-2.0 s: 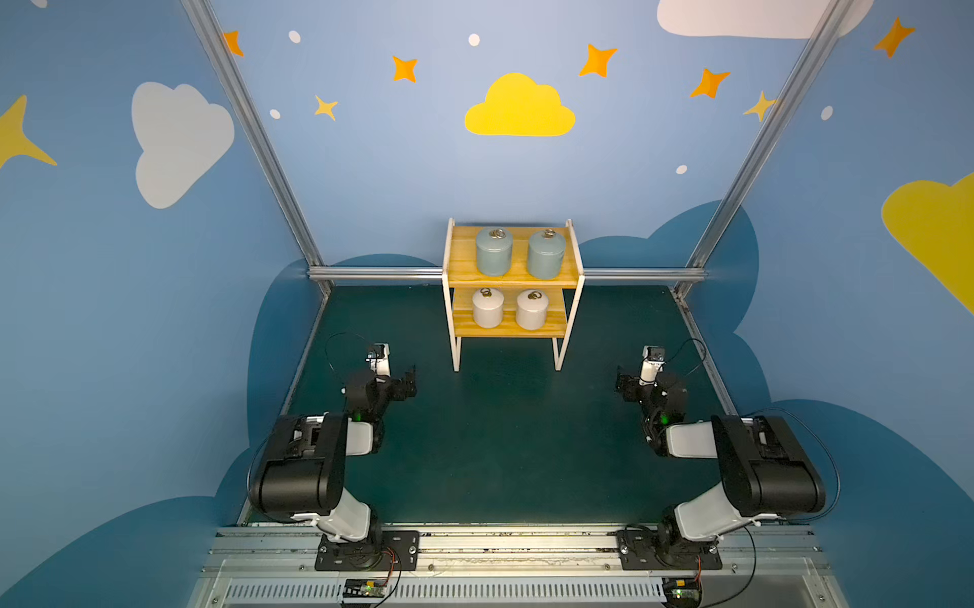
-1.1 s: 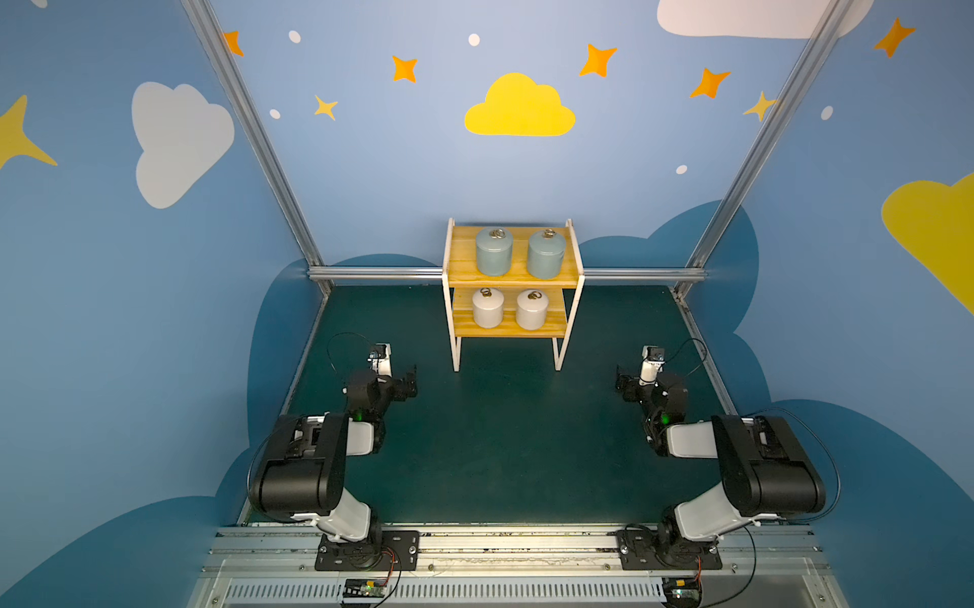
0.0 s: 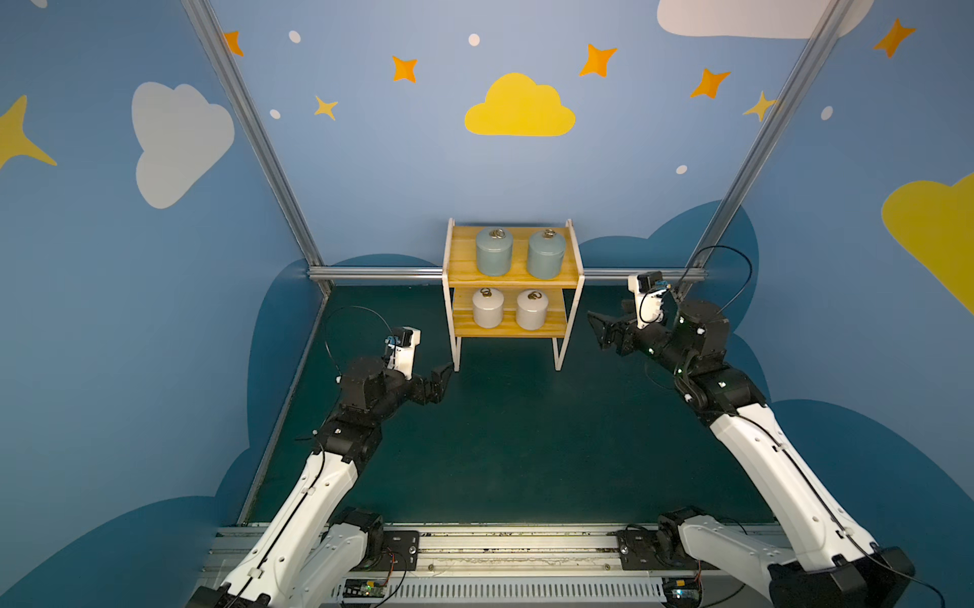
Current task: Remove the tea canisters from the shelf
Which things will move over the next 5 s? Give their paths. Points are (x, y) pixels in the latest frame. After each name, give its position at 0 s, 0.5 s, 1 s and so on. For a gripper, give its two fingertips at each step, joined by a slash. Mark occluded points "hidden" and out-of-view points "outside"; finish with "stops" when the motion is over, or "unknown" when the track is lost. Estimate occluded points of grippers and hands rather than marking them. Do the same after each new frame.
blue-grey tea canister: (546, 252) (546, 252) (546, 252) (546, 252) (546, 252) (546, 252) (546, 252) (547, 253) (549, 256) (552, 279) (554, 318)
left gripper: (452, 369)/(444, 363) (465, 369)/(455, 364) (478, 370)/(465, 365) stops
right gripper: (587, 316)/(598, 312) (567, 289)/(585, 277) (547, 264)/(571, 244) (539, 258)/(562, 238) (533, 257)/(556, 237) (528, 255)/(551, 237) (525, 252)/(548, 238) (527, 252)/(548, 241) (528, 255)/(551, 244) (531, 278)/(553, 267) (534, 319)/(555, 307)

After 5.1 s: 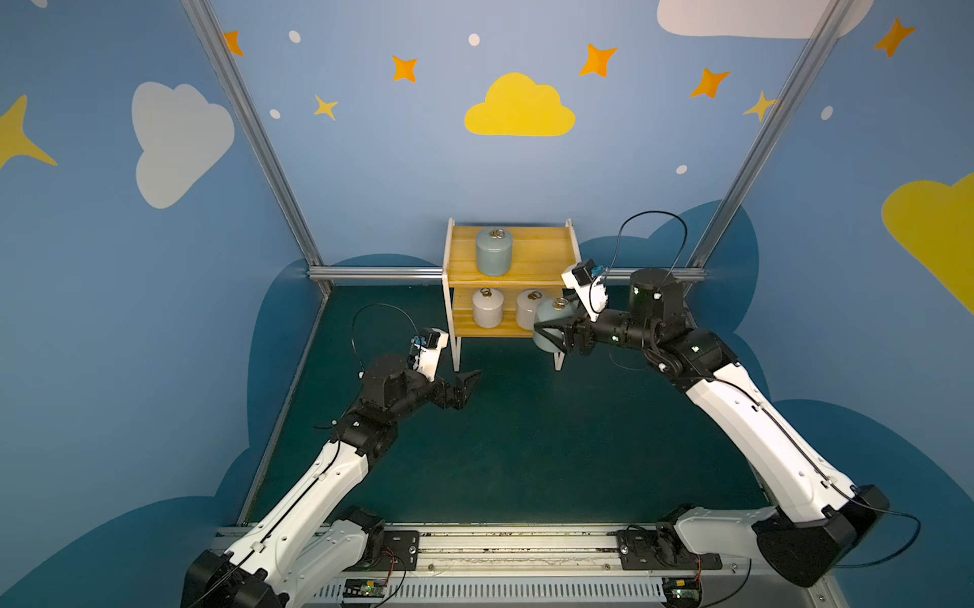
blue-grey tea canister: (554, 324) (560, 374) (565, 408) (569, 434) (571, 442) (572, 445) (569, 445) (563, 446) stops
right gripper: (534, 325)/(555, 313) (540, 377)/(562, 363) (546, 414)/(567, 399) (551, 439)/(571, 425) (553, 446)/(572, 432) (553, 450)/(573, 436) (551, 451)/(570, 436) (545, 452)/(564, 437) stops

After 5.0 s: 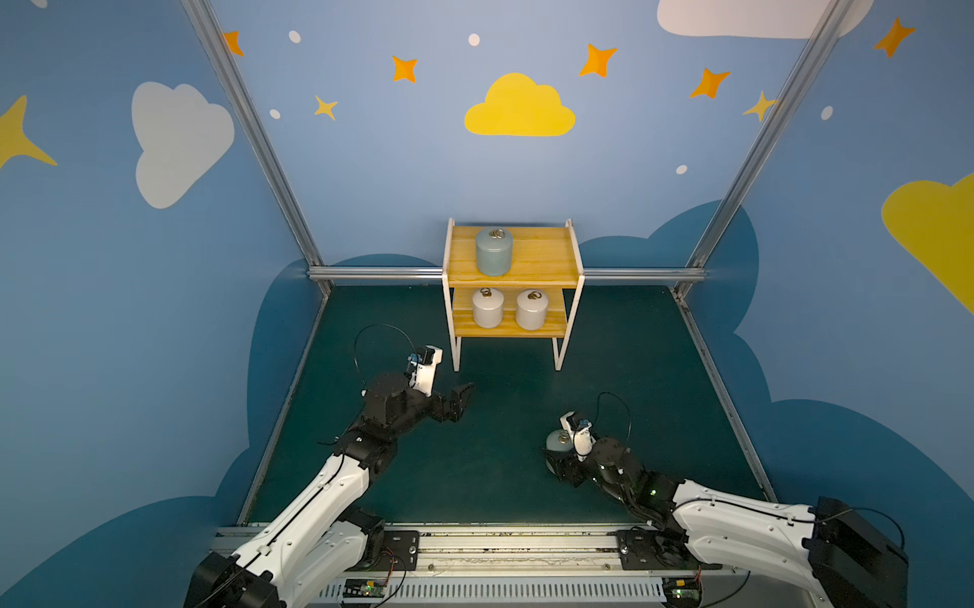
left gripper: (473, 386)/(463, 383) (473, 386)/(463, 383) (473, 388)/(463, 385) (473, 388)/(463, 385) (473, 386)/(462, 382) (474, 367)/(463, 362) (488, 309)/(473, 306) (503, 269)/(484, 265) (507, 250)/(486, 246) (512, 246)/(490, 240) (517, 248)/(493, 237)
right gripper: (545, 458)/(563, 442) (545, 458)/(565, 441) (545, 457)/(566, 439) (548, 456)/(569, 438) (549, 449)/(570, 432) (549, 423)/(567, 413) (556, 401)/(571, 397) (564, 390)/(577, 387) stops

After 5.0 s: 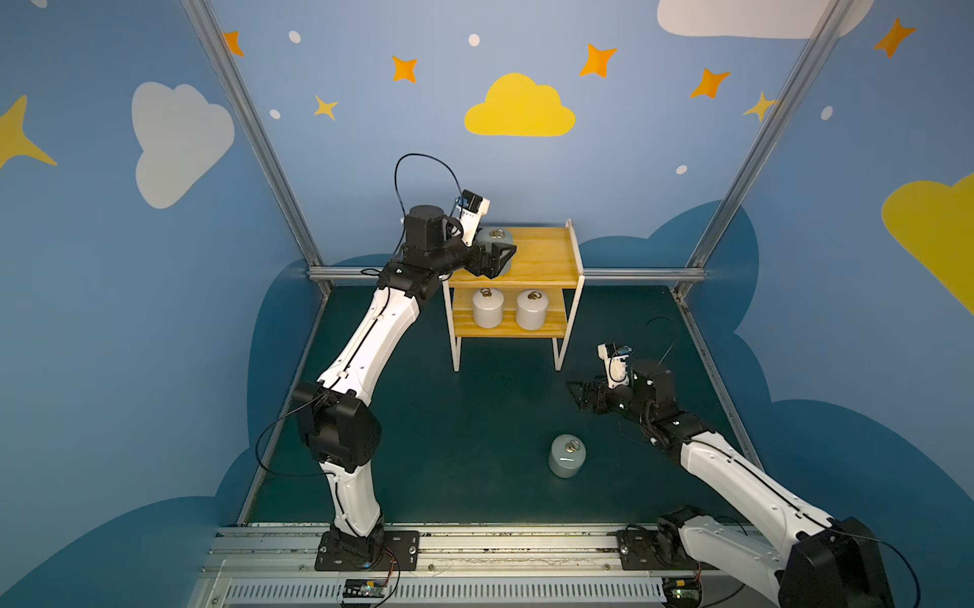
blue-grey tea canister: (493, 251) (494, 251) (496, 252) (500, 269) (505, 319) (506, 378) (513, 419) (523, 438) (523, 445) stops
left gripper: (517, 248)/(493, 237) (518, 248)/(494, 238) (519, 249)/(496, 238) (524, 267)/(500, 256) (529, 322)/(504, 307) (527, 384)/(504, 368) (530, 426)/(509, 410) (538, 446)/(518, 429) (536, 454)/(516, 436) stops
right gripper: (566, 383)/(580, 380) (568, 382)/(581, 379) (570, 382)/(582, 379) (571, 381)/(583, 378) (574, 379)/(585, 376) (578, 378)/(589, 374) (582, 379)/(593, 375) (585, 380)/(596, 375) stops

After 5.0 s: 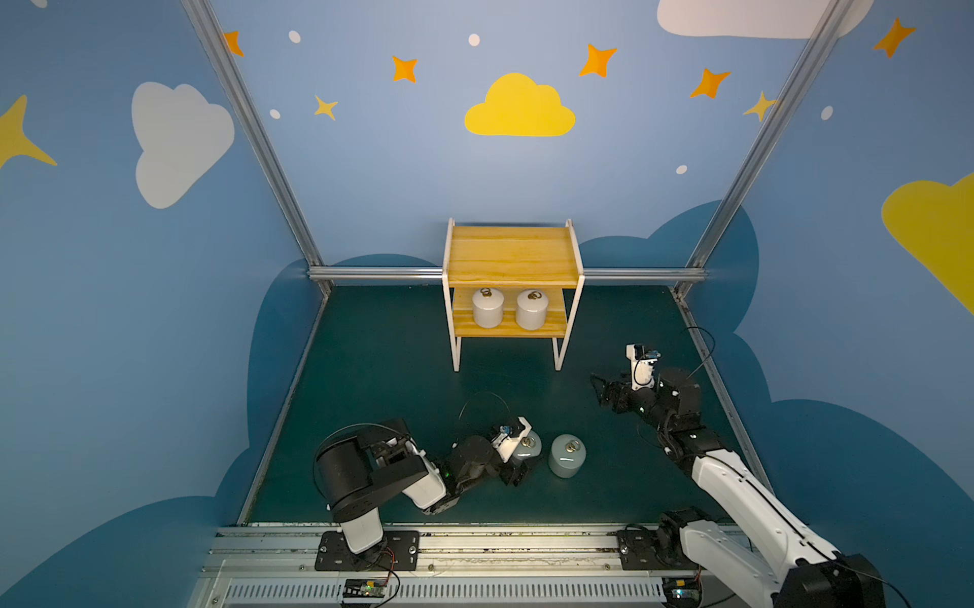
left gripper: (537, 461)/(516, 441) (539, 465)/(517, 444) (540, 470)/(519, 447) (542, 471)/(517, 445) (543, 470)/(517, 444) (542, 457)/(519, 436) (522, 425)/(504, 415) (483, 407)/(469, 405) (479, 411)/(464, 409) stops
right gripper: (590, 378)/(600, 375) (590, 378)/(601, 375) (592, 380)/(601, 377) (592, 380)/(601, 377) (592, 380)/(601, 377) (584, 384)/(596, 381) (553, 389)/(567, 384) (522, 362)/(540, 356) (511, 339)/(536, 333) (511, 327)/(539, 323) (513, 321)/(544, 318)

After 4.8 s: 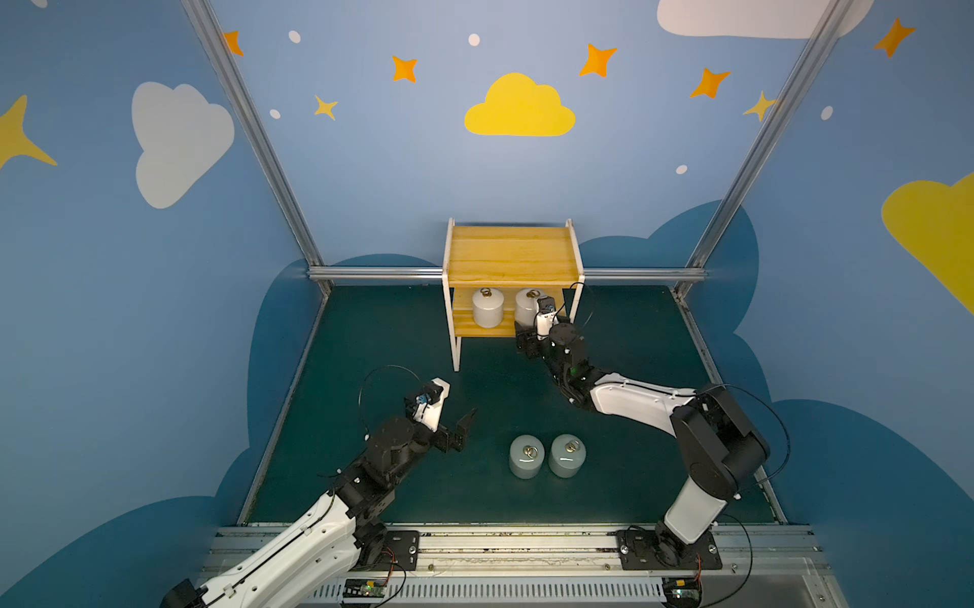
white tea canister: (531, 309) (531, 309) (531, 309) (531, 309) (531, 309) (530, 311) (526, 323) (510, 346) (493, 372) (482, 399) (473, 419)
left gripper: (478, 412)/(463, 410) (478, 412)/(463, 410) (478, 412)/(463, 410) (478, 412)/(463, 410) (477, 412)/(463, 410) (475, 409)/(461, 408) (471, 407)/(458, 405) (464, 401)/(452, 400) (447, 396)/(441, 391) (437, 393)/(432, 387) (431, 391)/(427, 385)
right gripper: (514, 324)/(543, 321) (511, 318)/(545, 315) (511, 314)/(547, 312) (511, 311)/(548, 309) (513, 309)/(547, 309) (512, 311)/(545, 311) (508, 325)/(541, 323) (494, 353)/(526, 346) (477, 381)/(510, 371) (465, 408)/(499, 397) (457, 429)/(492, 418)

